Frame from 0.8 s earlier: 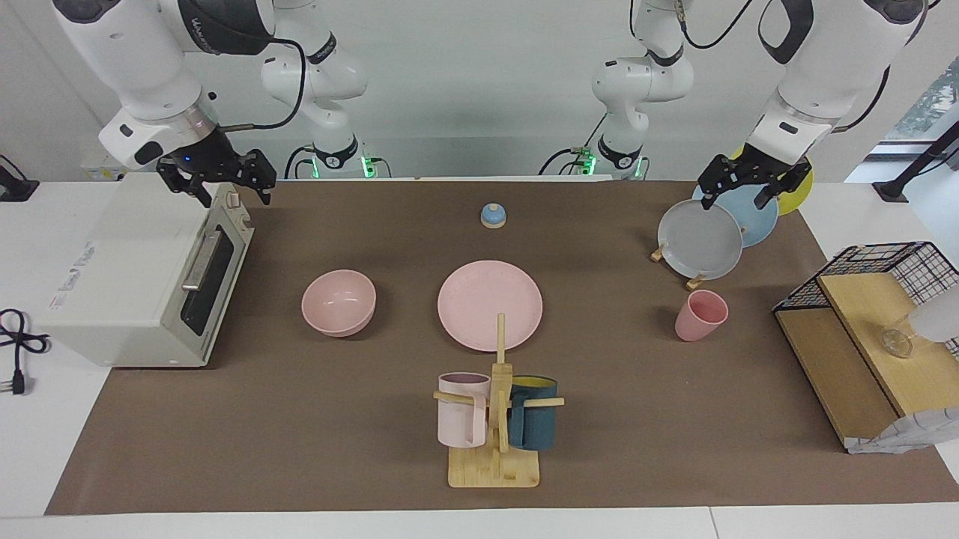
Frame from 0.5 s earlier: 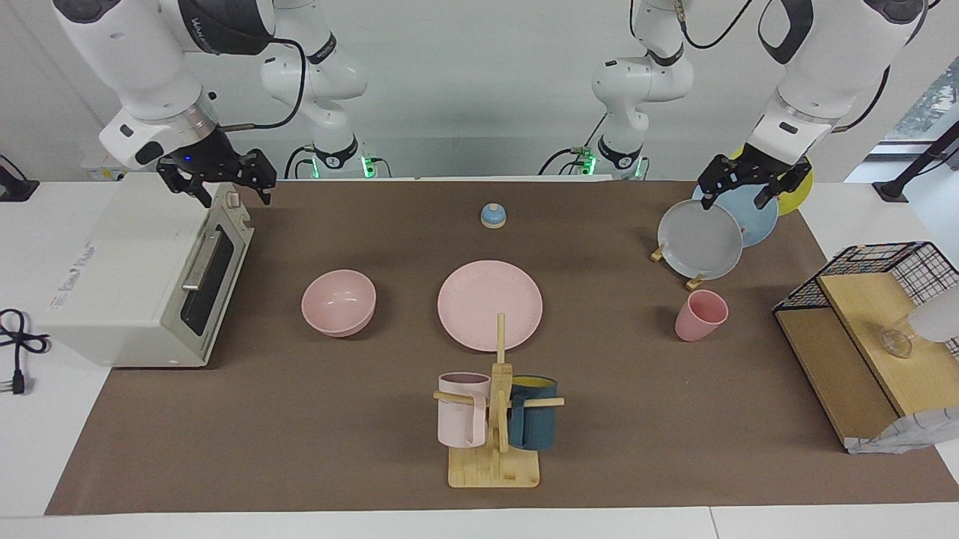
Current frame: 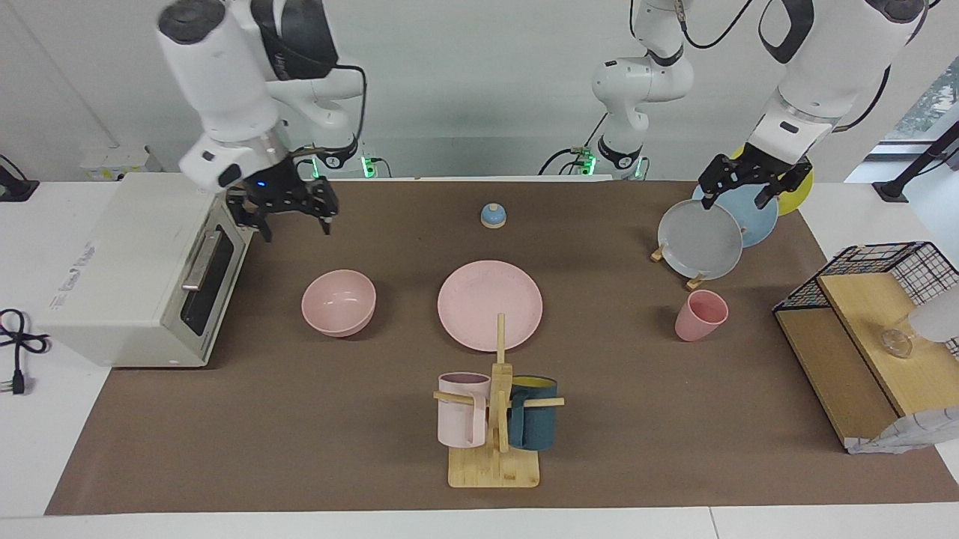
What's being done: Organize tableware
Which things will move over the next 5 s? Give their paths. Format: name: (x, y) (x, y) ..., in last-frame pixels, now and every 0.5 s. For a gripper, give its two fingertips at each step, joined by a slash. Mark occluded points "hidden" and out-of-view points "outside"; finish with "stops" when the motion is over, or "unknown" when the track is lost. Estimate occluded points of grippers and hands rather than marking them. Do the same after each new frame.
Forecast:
pink bowl: (339, 302) (339, 302) (339, 302) (338, 301) (375, 287) (482, 275) (492, 280) (490, 285) stops
pink cup without handle: (700, 316) (700, 316) (700, 316) (700, 316) (700, 316) (700, 316) (700, 316) (700, 316) (700, 316) (703, 314) (642, 292)
robot's left gripper: (710, 205)/(759, 203) (713, 204)/(763, 202) (713, 204)/(763, 202) (713, 204)/(763, 202) (714, 208)/(764, 206) (679, 297)/(722, 291) (678, 319)/(720, 312) (667, 320)/(706, 310) (668, 318)/(694, 312) (686, 315)/(688, 315) (656, 275)/(658, 275)
robot's right gripper: (270, 238)/(324, 231) (349, 294)/(392, 288) (362, 297)/(387, 292) (372, 295)/(374, 295) (423, 274)/(425, 273) (524, 269)/(526, 269) (527, 286)/(529, 286) (518, 286)/(525, 285) (471, 276)/(516, 276) (331, 243)/(385, 241) (237, 221)/(293, 218)

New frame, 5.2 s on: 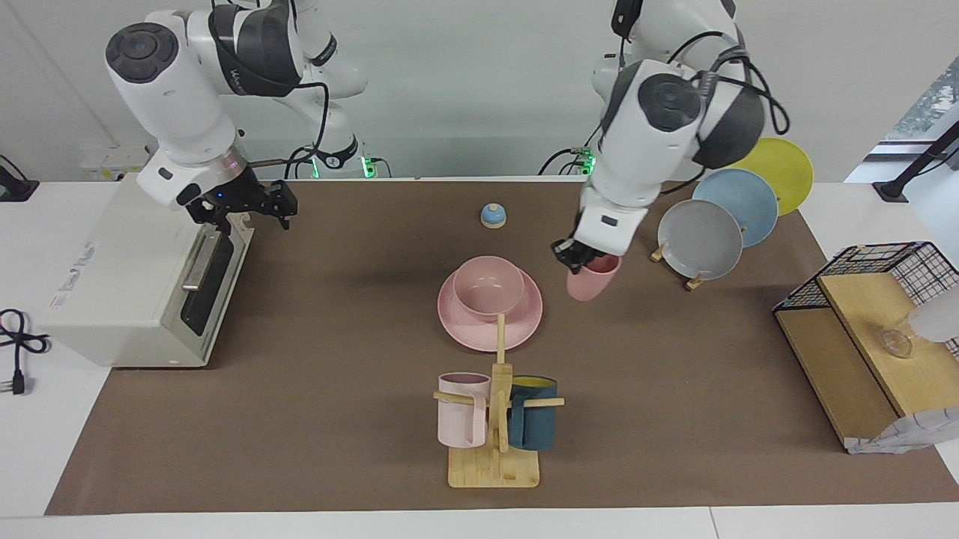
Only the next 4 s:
pink cup without handle: (592, 275) (499, 276) (496, 279) (490, 281) stops
robot's left gripper: (571, 272)/(574, 271) (480, 280)/(482, 279) (478, 290)/(480, 289) (475, 292)/(477, 292) (470, 294)/(499, 281) (609, 243)/(651, 226) (707, 201)/(753, 195) (702, 202)/(748, 196) (708, 192)/(758, 187)
robot's right gripper: (229, 231)/(283, 226) (225, 231)/(278, 225) (222, 226)/(275, 220) (215, 223)/(267, 218) (209, 222)/(262, 218) stops

